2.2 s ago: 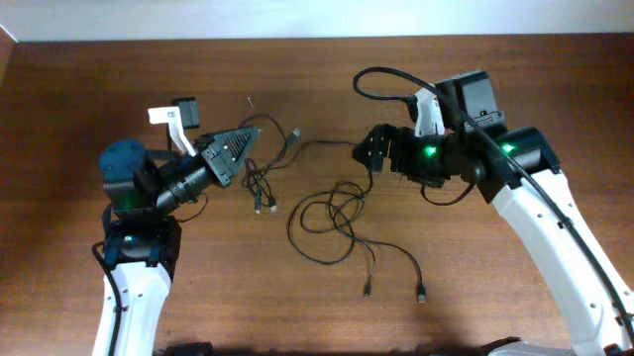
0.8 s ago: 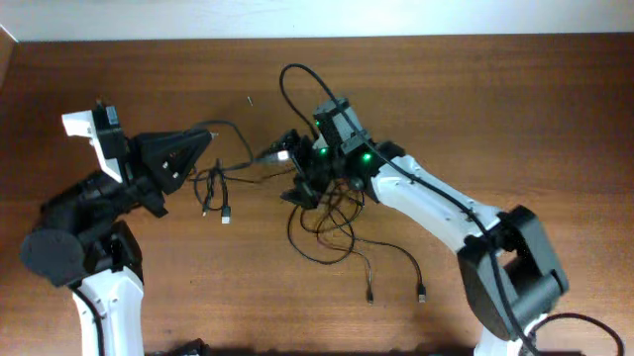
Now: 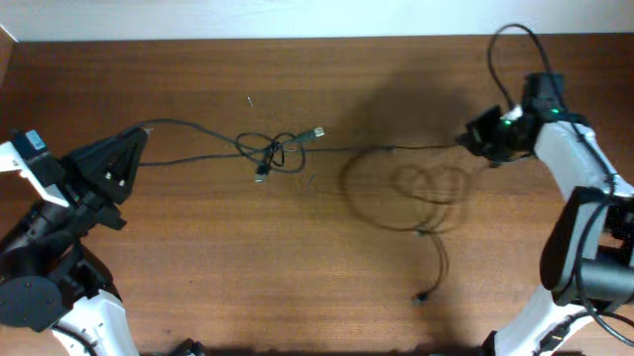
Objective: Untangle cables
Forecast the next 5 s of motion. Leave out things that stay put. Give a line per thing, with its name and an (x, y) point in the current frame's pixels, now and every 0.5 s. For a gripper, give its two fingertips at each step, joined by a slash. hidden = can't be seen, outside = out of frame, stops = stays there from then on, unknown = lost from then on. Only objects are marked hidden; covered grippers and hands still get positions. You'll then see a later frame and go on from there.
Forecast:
long coiled black cable: (414, 206) (446, 216) stops
thin black cable with silver plug: (342, 152) (315, 181) (342, 189) (353, 193) (353, 194) (353, 196) (353, 197) (354, 190) (356, 176) (359, 176) (344, 171)
short thick black cable: (226, 148) (236, 164) (274, 209) (288, 231) (292, 234) (296, 231) (299, 227) (307, 215) (320, 196) (303, 206) (314, 202)
robot's left gripper: (146, 132)/(146, 132) (217, 125)/(217, 125) (251, 200)/(289, 177) (227, 212)/(264, 186) (298, 233)/(311, 234) (285, 209)/(300, 214) (300, 218)/(313, 227) (315, 172)/(315, 172) (307, 162)/(307, 162) (258, 154)/(258, 154) (282, 190)/(297, 185)
robot's right gripper: (456, 137)/(456, 137) (438, 128)/(462, 149) (384, 205)/(417, 213) (391, 209)/(428, 218) (393, 210)/(432, 219) (399, 209)/(440, 217) (398, 208)/(441, 217) (397, 209)/(442, 218) (320, 192)/(329, 202) (354, 216)/(355, 217) (343, 189)/(343, 189)

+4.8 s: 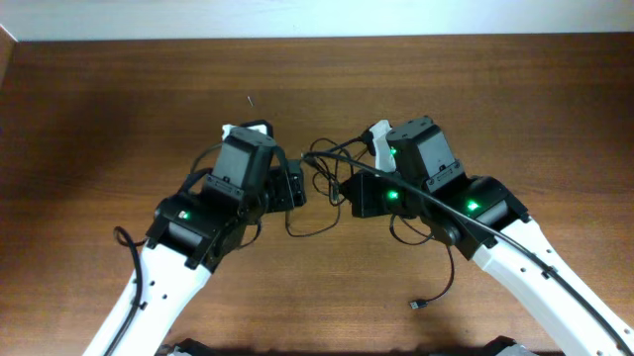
thin black cable with silver plug: (345, 170) (343, 173) (325, 170) (308, 168) (410, 114) (580, 70) (568, 121) (565, 119) stops
short thick black cable: (315, 201) (313, 205) (332, 216) (350, 228) (362, 235) (363, 234) (363, 234) (363, 234) (363, 234) (344, 232) (340, 214)
robot's left gripper: (261, 180)/(301, 174) (304, 190)/(325, 189) (305, 165)/(305, 165) (218, 136)/(218, 136) (186, 169)/(197, 148) (199, 193)/(208, 159) stops
robot's right gripper: (343, 189)/(343, 189) (337, 193)/(338, 193) (366, 212)/(366, 212) (326, 188)/(364, 173) (384, 64)/(384, 64) outside (594, 48)/outside (403, 165)/(457, 173) (411, 250)/(435, 262) (366, 227)/(406, 243) (352, 247)/(386, 247)

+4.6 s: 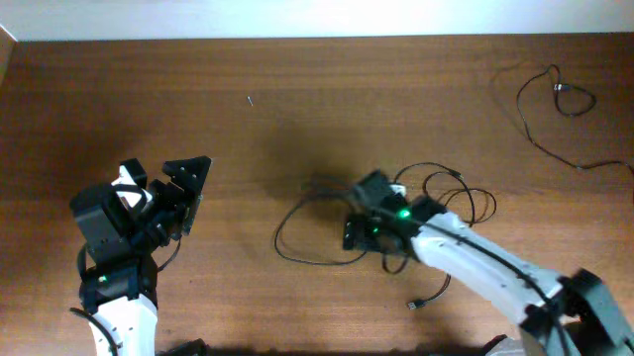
long coiled black cable: (446, 216) (446, 216) (446, 216) (446, 216) (446, 216) (446, 216) (446, 216) (502, 230) (549, 236) (555, 233) (555, 233)
short thick black cable: (339, 231) (340, 209) (342, 187) (403, 96) (426, 74) (426, 85) (424, 94) stops
robot's right gripper: (352, 235)/(396, 241) (354, 248)/(385, 248) (369, 196)/(369, 196) outside (441, 31)/(441, 31) (454, 55)/(511, 48) (421, 199)/(460, 205) (518, 221)/(518, 221) (553, 170)/(580, 188) (544, 207)/(619, 219) (529, 224)/(604, 228)

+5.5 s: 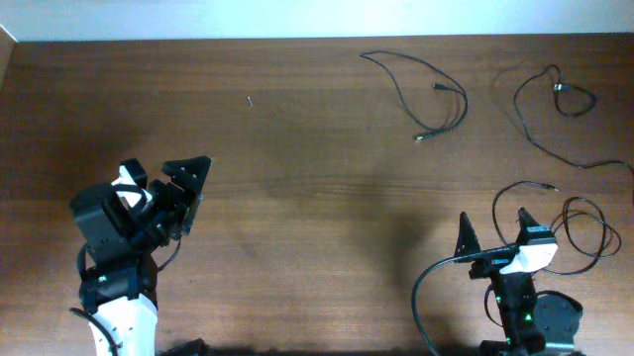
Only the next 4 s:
robot's left gripper: (199, 193)/(208, 160) (199, 193)/(208, 160) (199, 193)/(208, 160) (201, 240)/(229, 222) (190, 220)/(238, 219) (185, 214)/(238, 218) stops

